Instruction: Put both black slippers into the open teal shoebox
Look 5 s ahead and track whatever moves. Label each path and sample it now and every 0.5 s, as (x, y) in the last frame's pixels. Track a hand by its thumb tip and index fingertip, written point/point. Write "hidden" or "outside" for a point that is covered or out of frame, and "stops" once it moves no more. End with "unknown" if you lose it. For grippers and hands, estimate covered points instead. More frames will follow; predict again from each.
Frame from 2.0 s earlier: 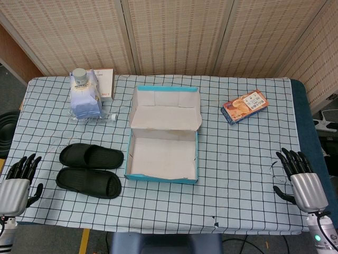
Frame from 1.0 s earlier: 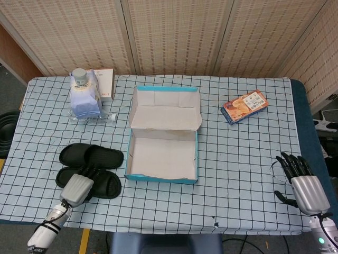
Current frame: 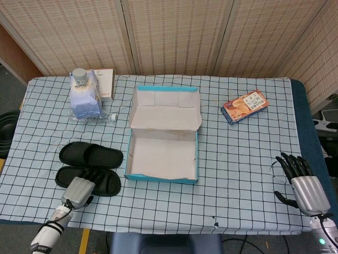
black slipper: (88, 182) (88, 181) (87, 178) (73, 169) (109, 161) (158, 156) (171, 154) (167, 148) (161, 147) (154, 149) (160, 150)
open teal shoebox: (163, 135) (163, 135) (163, 135) (163, 135) (163, 135) (163, 135) (163, 135) (163, 135) (161, 133) (154, 132) (160, 134)
left robot hand: (92, 197)/(104, 172) (95, 194)/(106, 171) (93, 192)/(104, 171) (81, 185)/(90, 160) (113, 178)/(125, 153) (160, 173)/(174, 150) (173, 169)/(187, 147) (170, 161)/(180, 140) (165, 160)/(174, 140) (161, 162)/(169, 144) (165, 163)/(178, 140)

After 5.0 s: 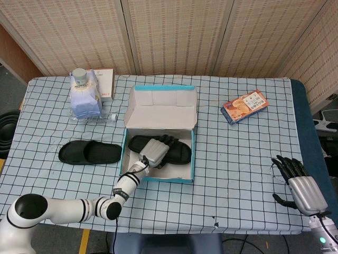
black slipper: (90, 152) (90, 152) (90, 152) (90, 152) (90, 152) (90, 152) (90, 152) (85, 148) (82, 138) (109, 142) (143, 157)
left robot hand: (165, 163)/(178, 140) (158, 163)/(173, 137) (123, 161)/(136, 130) (98, 163)/(106, 133) (85, 166)/(93, 139) (85, 167)/(92, 140) (85, 166)/(91, 140) (80, 162)/(84, 137) (76, 154)/(80, 127) (100, 158)/(107, 130) (133, 169)/(144, 143)
right robot hand: (274, 195)/(273, 159) (274, 195)/(274, 159) (273, 196)/(275, 160) (268, 201)/(269, 164) (264, 204)/(264, 168) (264, 204)/(263, 168) (265, 203)/(264, 167) (264, 203)/(263, 167) (261, 203)/(258, 168) stops

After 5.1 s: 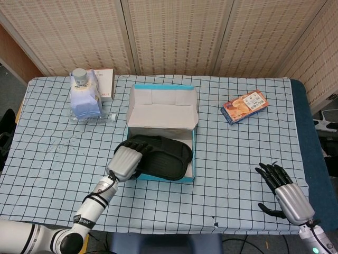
black slipper: (151, 161) (154, 165) (154, 165) (153, 168) (152, 170) (154, 175) (155, 174) (158, 171) stops
left robot hand: (140, 173)/(152, 147) (146, 175)/(156, 151) (147, 174)/(156, 151) (145, 179)/(156, 160) (145, 179)/(155, 162) (148, 181)/(157, 163) (147, 179)/(158, 160) (142, 177)/(163, 153) (132, 178)/(145, 157) (117, 191)/(133, 168) (120, 188)/(136, 167)

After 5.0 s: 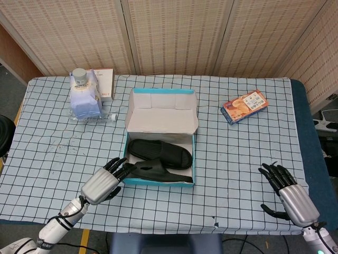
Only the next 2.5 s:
left robot hand: (120, 188)/(136, 167) (123, 191)/(139, 170) (126, 194)/(142, 174) stops

